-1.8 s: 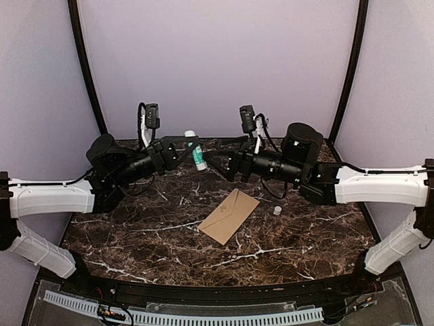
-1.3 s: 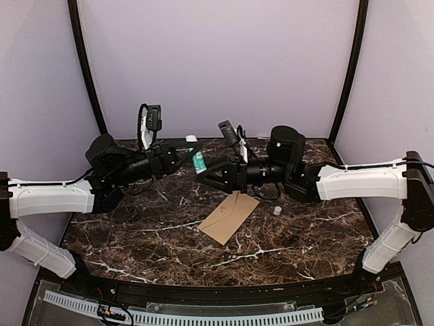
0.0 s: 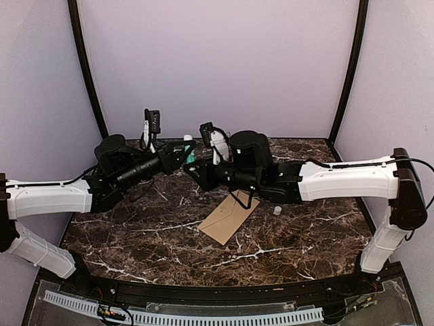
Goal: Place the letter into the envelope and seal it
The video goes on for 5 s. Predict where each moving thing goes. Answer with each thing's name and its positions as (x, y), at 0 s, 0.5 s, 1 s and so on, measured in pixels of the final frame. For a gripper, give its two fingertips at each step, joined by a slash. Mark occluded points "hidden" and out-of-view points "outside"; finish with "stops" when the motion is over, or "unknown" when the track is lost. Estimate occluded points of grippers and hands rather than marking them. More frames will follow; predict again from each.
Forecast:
teal and white glue stick: (190, 153) (191, 149) (191, 147) (187, 146) (186, 145) (185, 144) (185, 145) (190, 150) (191, 150) (188, 147) (187, 146)
robot's left gripper: (192, 143)/(195, 144) (188, 145)/(192, 145) (188, 140)/(191, 139) (191, 135)/(190, 136) (191, 133)/(188, 134) (189, 132)/(187, 133) (188, 133)/(186, 133) (194, 143)/(197, 144) (193, 137)/(198, 137) (191, 141)/(197, 142) (186, 136)/(189, 137)
robot's right gripper: (186, 167)/(191, 165) (181, 167)/(193, 164) (215, 135)/(235, 133) (214, 149)/(215, 146) (196, 163)/(194, 159) (184, 167)/(183, 165) (183, 165)/(183, 164) (188, 170)/(191, 169) (189, 162)/(195, 161) (197, 155)/(218, 151) (213, 152)/(218, 147)

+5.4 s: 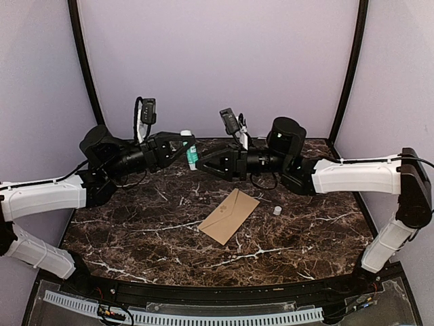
teal and white glue stick: (190, 150) (190, 150) (190, 150) (189, 151) (185, 142) (184, 147) (185, 151) (183, 144) stops
robot's left gripper: (193, 137)/(193, 139) (194, 138)/(193, 140) (194, 138)/(193, 140) (192, 141)/(194, 142) (186, 133)/(191, 133) (185, 138)/(191, 138) (183, 140)/(189, 140) (185, 134)/(188, 135) (186, 131)/(186, 133) stops
robot's right gripper: (196, 165)/(195, 160) (190, 170)/(188, 167) (189, 169)/(188, 167) (188, 166)/(190, 165) (182, 156)/(186, 154) (183, 159)/(189, 157) (199, 153)/(219, 146) (204, 154)/(207, 149) (191, 165)/(190, 160) (186, 166)/(184, 162) (185, 164)/(184, 161)

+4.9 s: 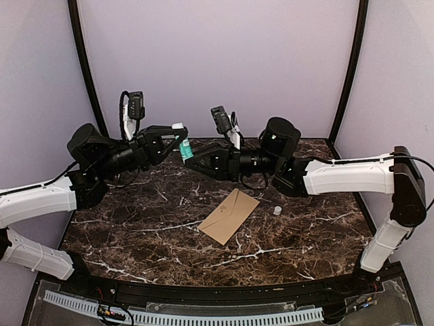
teal and white glue stick: (184, 143) (184, 144) (186, 146) (189, 147) (187, 148) (179, 153) (178, 153) (181, 150) stops
robot's left gripper: (186, 130)/(186, 132) (186, 130)/(186, 132) (188, 137)/(191, 139) (190, 139)/(195, 141) (186, 139)/(192, 139) (184, 146)/(190, 146) (180, 143)/(183, 143) (182, 134)/(181, 136) (186, 138)/(184, 140) stops
robot's right gripper: (185, 164)/(184, 161) (185, 163)/(184, 161) (184, 165)/(186, 163) (187, 164)/(192, 162) (186, 161)/(193, 159) (188, 158)/(215, 149) (211, 141)/(224, 139) (203, 158)/(201, 152) (189, 166)/(185, 162) (186, 170)/(183, 167) (183, 170)/(183, 168)

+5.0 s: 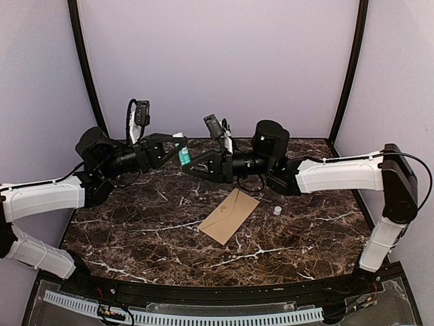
teal and white glue stick: (182, 152) (185, 152) (184, 148) (179, 149) (184, 152) (191, 150) (197, 147) (200, 144) (197, 143) stops
robot's left gripper: (186, 140)/(186, 142) (189, 143)/(192, 144) (186, 141)/(191, 142) (179, 140)/(184, 141) (188, 141)/(190, 143) (194, 148)/(194, 149) (192, 145)/(194, 150) (192, 158)/(191, 163) (201, 163)/(200, 166) (202, 159)/(200, 161) (202, 159)/(201, 161)
robot's right gripper: (183, 170)/(183, 168) (183, 168)/(187, 166) (181, 160)/(191, 158) (199, 158)/(216, 152) (191, 163)/(195, 160) (183, 165)/(184, 163) (186, 164)/(187, 162) (194, 146)/(196, 145) (188, 146)/(189, 144) (187, 148)/(188, 146) (187, 149)/(188, 147)

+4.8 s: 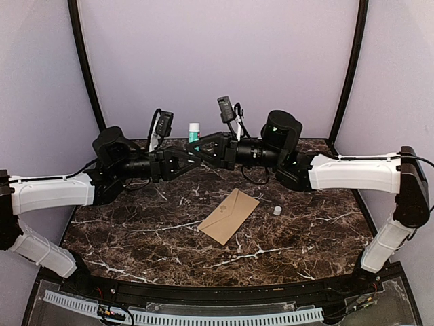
teal and white glue stick: (194, 143) (195, 143) (196, 147) (197, 148) (198, 152) (199, 156) (194, 164) (189, 172) stops
robot's left gripper: (202, 159)/(201, 161) (203, 159)/(201, 161) (203, 163)/(202, 165) (204, 165)/(203, 169) (205, 158)/(204, 161) (206, 160)/(206, 162) (198, 168)/(200, 170) (191, 177)/(193, 180) stops
robot's right gripper: (187, 149)/(187, 147) (187, 150)/(190, 146) (191, 142)/(194, 141) (192, 140)/(194, 140) (193, 145)/(194, 145) (200, 144)/(206, 141) (247, 142)/(264, 146) (271, 206)/(290, 206) (271, 207)/(285, 206) (273, 209)/(283, 209) (276, 210)/(281, 210)

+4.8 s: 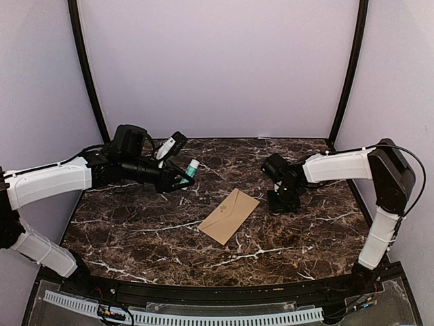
teal and white glue stick: (189, 175) (192, 179) (207, 198) (210, 204) (210, 205) (210, 205) (210, 205) (210, 206) (209, 209) (207, 215) (205, 221)
small white glue cap: hidden hidden (242, 169) (226, 188) (223, 190) (225, 188) (224, 189) (222, 192) (220, 196) (217, 203) (213, 211)
robot's left gripper: (191, 179)/(194, 182) (192, 182)/(195, 185) (208, 202)/(209, 207) (211, 210)/(211, 215) (211, 212)/(211, 216) (211, 211)/(211, 216) (211, 211)/(211, 216) (211, 212)/(211, 216) (211, 212)/(211, 217) (209, 219)/(209, 223) (207, 225)/(207, 229)
robot's right gripper: (275, 210)/(280, 210) (270, 193)/(275, 193) (244, 171)/(245, 172) (229, 190)/(230, 191) (225, 193)/(226, 193) (229, 188)/(230, 188) (227, 191)/(229, 191) (224, 195)/(225, 195) (223, 195)/(225, 195) (219, 204)/(221, 204) (215, 214)/(217, 213)

